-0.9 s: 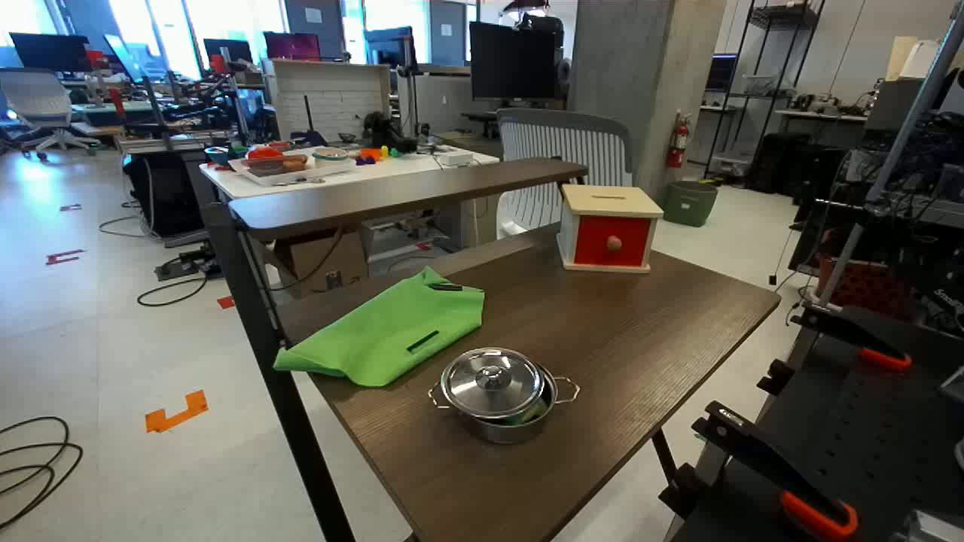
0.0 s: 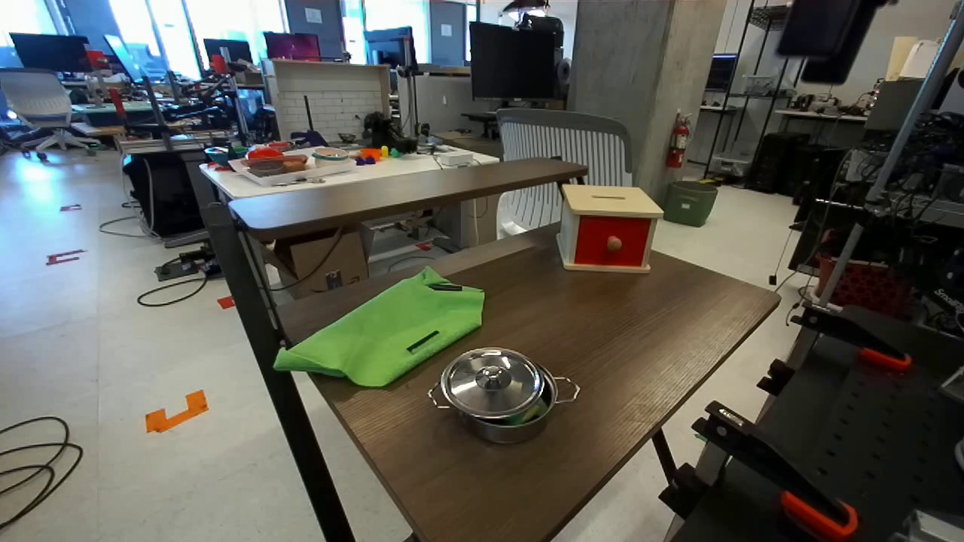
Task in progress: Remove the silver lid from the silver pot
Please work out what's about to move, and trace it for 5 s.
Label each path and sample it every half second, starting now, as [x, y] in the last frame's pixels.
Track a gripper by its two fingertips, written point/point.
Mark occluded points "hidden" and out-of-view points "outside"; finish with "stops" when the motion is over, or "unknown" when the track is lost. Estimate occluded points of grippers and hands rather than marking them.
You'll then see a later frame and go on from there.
silver lid: [491, 382] [491, 382] [491, 382] [491, 382] [491, 382] [491, 382] [491, 382] [496, 359] [501, 336] [581, 322] [619, 345]
gripper: [822, 83]/[806, 62] [690, 204]/[638, 227] [584, 264]/[516, 294] [542, 309]/[471, 347] [537, 337]/[469, 380] [537, 340]/[471, 382] [520, 366]/[488, 386] [511, 373]/[498, 382] [512, 335]/[499, 343] [594, 310]/[583, 315] [638, 349]/[627, 354]

